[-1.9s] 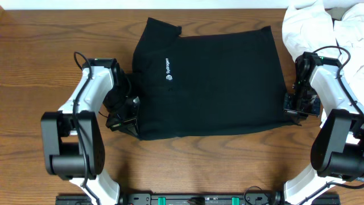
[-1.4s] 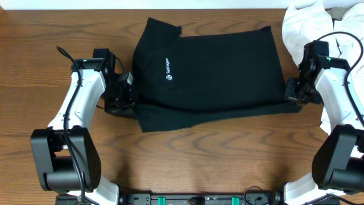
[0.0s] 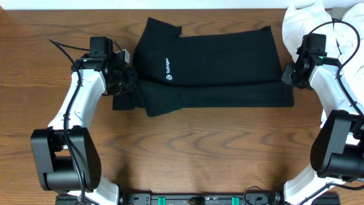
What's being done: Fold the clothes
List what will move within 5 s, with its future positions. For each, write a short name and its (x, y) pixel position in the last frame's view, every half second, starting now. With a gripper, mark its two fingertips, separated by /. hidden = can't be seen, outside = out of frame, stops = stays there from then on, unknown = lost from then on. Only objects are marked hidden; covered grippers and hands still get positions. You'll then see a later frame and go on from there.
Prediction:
robot's left gripper: (136, 82)/(137, 82) (130, 84)/(145, 80) (128, 94)/(144, 90) (128, 110)/(141, 105) (137, 121)/(150, 116) (148, 115)/(161, 115) (148, 113)/(161, 114) (152, 115)/(157, 116) (155, 120)/(156, 120) (158, 86)/(159, 86) (151, 67)/(151, 67)
robot's right gripper: (293, 78)/(293, 78) (288, 73)/(297, 76) (287, 80)/(295, 83) (283, 95)/(289, 97) stops

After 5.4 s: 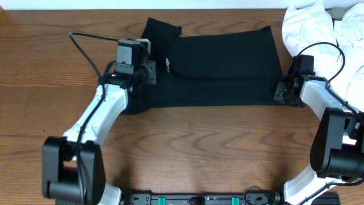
black t-shirt: (204, 70) (204, 71) (204, 71) (204, 71) (200, 76) (197, 94) (196, 98) stops
robot's left gripper: (150, 66)/(151, 66) (149, 75)/(155, 75) (141, 78)/(152, 78) (136, 91)/(147, 91) (129, 108)/(140, 107) (124, 129)/(135, 128) (123, 134)/(134, 133) (117, 125)/(132, 123) (105, 87)/(133, 84) (115, 53)/(138, 53) (116, 66)/(135, 64)
robot's right gripper: (282, 97)/(288, 99) (282, 97)/(288, 99) (281, 97)/(289, 99) (280, 96)/(288, 99) (280, 101)/(287, 103) (282, 122)/(288, 123) (282, 125)/(288, 127) (286, 111)/(296, 115) (296, 84)/(318, 91) (291, 86)/(313, 92) (291, 87)/(313, 92)

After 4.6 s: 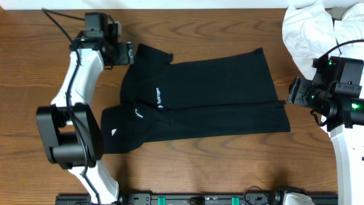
black t-shirt: (196, 99) (196, 99) (196, 99) (196, 99) (196, 100) (196, 100) (197, 101) (197, 101) (202, 100) (204, 105) (202, 114)
robot's left gripper: (111, 55)/(132, 54) (117, 69)/(136, 67) (128, 72)/(137, 72) (133, 74)/(134, 74) (134, 66)/(135, 66) (135, 66)/(136, 66) (135, 67)/(136, 66) (135, 67)/(136, 67) (137, 69)/(138, 69) (138, 72)/(138, 72) (132, 91)/(133, 91)
robot's right gripper: (291, 86)/(313, 92) (291, 87)/(312, 92) (292, 88)/(311, 93) (294, 80)/(310, 83) (273, 49)/(293, 50) (248, 57)/(267, 54) (248, 55)/(268, 52) (256, 53)/(256, 53) (274, 54)/(274, 54) (281, 63)/(281, 63) (291, 89)/(292, 89)

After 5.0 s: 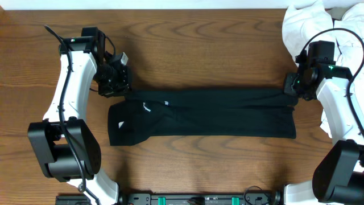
robot's left gripper: (132, 91)/(133, 91) (134, 78)/(135, 78) (136, 73)/(136, 72) (139, 91)/(140, 91) (140, 103)/(140, 102) stops
robot's right gripper: (291, 89)/(292, 89) (293, 74)/(293, 74) (288, 65)/(288, 65) (288, 90)/(288, 90) (290, 94)/(290, 94) (293, 91)/(293, 91) (291, 57)/(293, 58) (282, 58)/(284, 58) (277, 63)/(282, 63) (275, 72)/(276, 72) (275, 71)/(277, 71)

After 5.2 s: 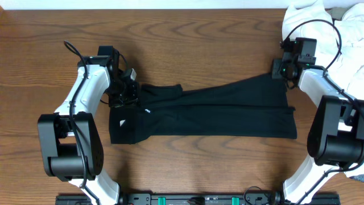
black t-shirt: (206, 110) (206, 110) (206, 110) (206, 110) (206, 110) (206, 109) (206, 109) (206, 109) (206, 109) (204, 113) (201, 117)
robot's left gripper: (139, 104)/(139, 104) (139, 104)/(139, 104) (139, 104)/(139, 104) (139, 104)/(139, 104) (139, 104)/(139, 104) (139, 104)/(139, 104) (139, 104)/(139, 104) (139, 104)/(139, 104) (139, 104)/(139, 104) (138, 109)/(139, 109) (130, 116)/(131, 116)
robot's right gripper: (277, 66)/(279, 66) (278, 65)/(280, 65) (275, 72)/(279, 73) (277, 75)/(277, 75) (280, 73)/(280, 73) (280, 76)/(285, 76) (279, 81)/(279, 81) (282, 80)/(282, 80) (285, 79)/(285, 79) (294, 99)/(294, 99) (296, 110)/(296, 110)

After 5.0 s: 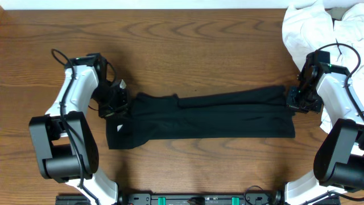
robot's left gripper: (130, 116)/(131, 116) (139, 103)/(139, 103) (131, 101)/(131, 101) (135, 124)/(135, 124) (132, 127)/(138, 125) (129, 106)/(134, 104) (151, 104)/(156, 103) (153, 125)/(157, 125) (152, 126)/(157, 125) (145, 130)/(157, 127) (140, 130)/(156, 127)
robot's right gripper: (296, 110)/(296, 110) (295, 111)/(295, 111) (295, 111)/(295, 111) (295, 110)/(295, 110) (294, 109)/(296, 109) (288, 91)/(292, 92) (255, 106)/(258, 107) (264, 116)/(269, 117) (265, 116)/(271, 117) stops

